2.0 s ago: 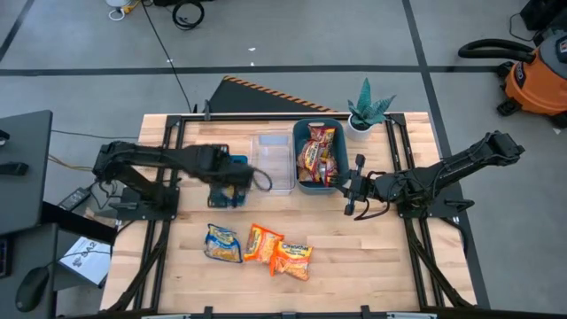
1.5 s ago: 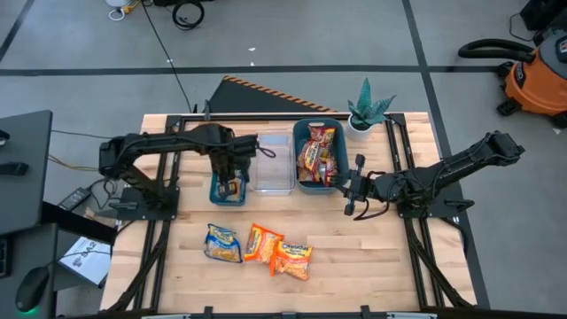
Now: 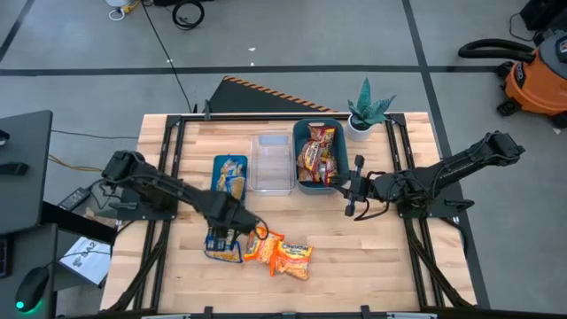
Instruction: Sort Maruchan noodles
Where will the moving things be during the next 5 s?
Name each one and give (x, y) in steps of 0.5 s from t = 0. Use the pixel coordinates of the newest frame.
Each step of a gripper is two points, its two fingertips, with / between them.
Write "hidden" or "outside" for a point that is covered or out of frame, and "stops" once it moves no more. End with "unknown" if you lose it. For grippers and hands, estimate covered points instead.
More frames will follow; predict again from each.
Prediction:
blue Maruchan noodle packet: (223, 244) (223, 245) (225, 240) (228, 210) (229, 171) (230, 166) stops
robot's left gripper: (221, 221)/(220, 230) (225, 234)/(224, 241) (223, 232)/(223, 232) (227, 196)/(227, 196) (224, 157)/(224, 158) (229, 161)/(229, 162) (232, 154)/(234, 160) (236, 151)/(240, 160) (260, 188)/(262, 198) (279, 228)/(280, 238) (277, 237)/(278, 246)

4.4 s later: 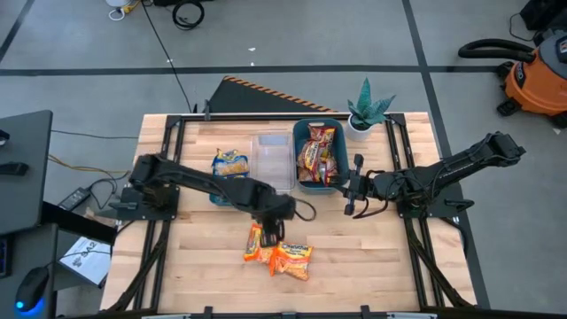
orange Maruchan noodle packet: (291, 260) (291, 260) (291, 260) (291, 261) (290, 234) (288, 207) (278, 176) (278, 167) (279, 172) stops
robot's left gripper: (277, 220)/(278, 230) (278, 237)/(279, 246) (278, 237)/(279, 246) (278, 241)/(278, 243) (280, 226)/(280, 226) (280, 198)/(280, 198) (274, 158)/(274, 159) (276, 150)/(276, 150) (265, 169)/(265, 170) (266, 171)/(266, 174) (260, 155)/(261, 160)

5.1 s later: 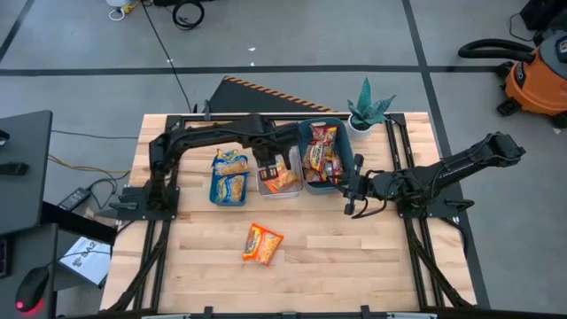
orange Maruchan noodle packet: (262, 245) (262, 245) (262, 245) (262, 245) (262, 245) (261, 243) (264, 227) (277, 179) (278, 164) (278, 157) (278, 156)
robot's left gripper: (266, 158)/(267, 163) (269, 216)/(268, 221) (259, 229)/(261, 237) (258, 235)/(262, 243) (253, 238)/(257, 244) (256, 238)/(256, 239) (262, 229)/(262, 230) (278, 172)/(278, 173) (274, 152)/(275, 154) (270, 154)/(273, 161) (257, 164)/(260, 169)

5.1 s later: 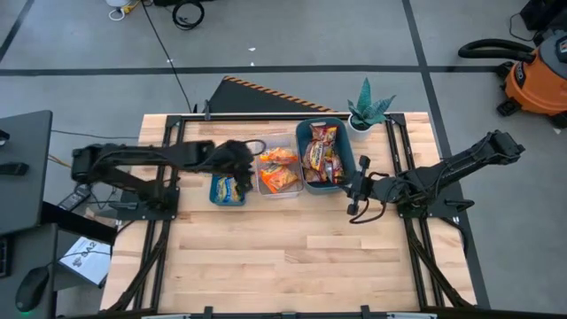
robot's left gripper: (254, 167)/(256, 173) (242, 173)/(244, 179) (232, 170)/(234, 175) (226, 168)/(228, 173) stops
robot's right gripper: (332, 182)/(333, 178) (337, 182)/(338, 178) (349, 176)/(349, 172) (355, 174)/(356, 171) stops

